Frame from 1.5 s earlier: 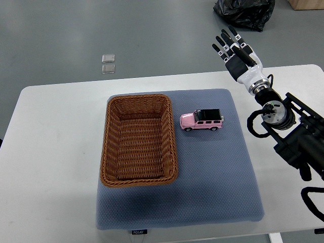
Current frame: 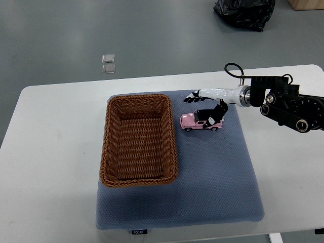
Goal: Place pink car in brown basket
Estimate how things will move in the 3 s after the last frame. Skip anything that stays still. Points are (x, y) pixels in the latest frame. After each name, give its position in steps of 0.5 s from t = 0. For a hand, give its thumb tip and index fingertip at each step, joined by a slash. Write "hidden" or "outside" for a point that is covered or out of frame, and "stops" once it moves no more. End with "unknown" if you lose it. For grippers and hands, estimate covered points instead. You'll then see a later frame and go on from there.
pink toy car: (201, 120) (201, 120) (205, 111) (197, 76) (137, 114) (139, 130) (140, 136)
white and black robot hand: (205, 126)/(185, 101) (211, 128)/(195, 110) (214, 120)/(200, 101) (210, 85)/(193, 64) (150, 120)/(132, 103) (152, 127)/(135, 108) (155, 96)/(142, 63)

